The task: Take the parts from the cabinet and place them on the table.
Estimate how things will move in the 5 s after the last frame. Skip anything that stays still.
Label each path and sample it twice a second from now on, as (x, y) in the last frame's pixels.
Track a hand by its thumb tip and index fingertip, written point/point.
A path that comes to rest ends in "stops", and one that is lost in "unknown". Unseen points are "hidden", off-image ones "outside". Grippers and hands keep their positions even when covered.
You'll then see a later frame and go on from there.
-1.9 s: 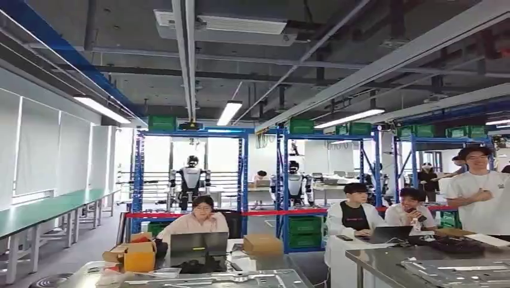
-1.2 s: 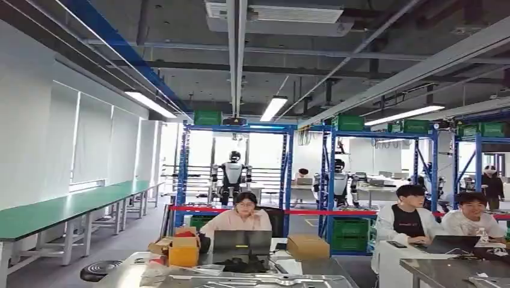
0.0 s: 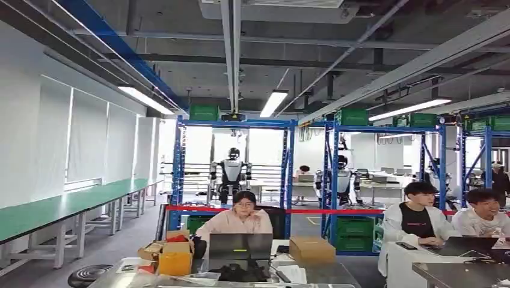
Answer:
right hand: (253, 215)/(253, 210) (255, 216)/(254, 212) (261, 220)/(261, 216) (259, 223)/(257, 220) (265, 225)/(264, 222) (260, 231)/(257, 227) (265, 233)/(258, 229) (261, 235)/(252, 230) stops

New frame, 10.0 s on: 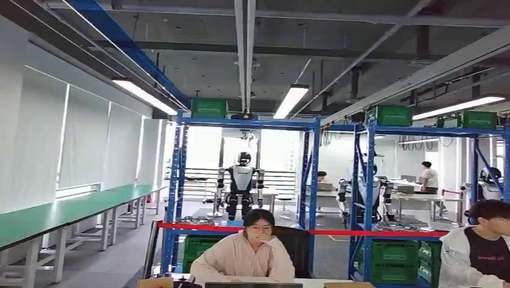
perforated metal spreader bar: hidden hidden hidden hidden hidden hidden (265, 6) (215, 8) (210, 10) (210, 11) (206, 10)
clear plastic bag: hidden hidden hidden hidden hidden (228, 18) (264, 34) (239, 43) (237, 43) (235, 41) (241, 40)
right hand: (269, 239)/(257, 235) (266, 238)/(256, 234) (263, 236)/(254, 232) (261, 234)/(253, 231) (259, 232)/(252, 228) (259, 229)/(252, 224) (262, 222)/(254, 217) (260, 224)/(252, 220) stops

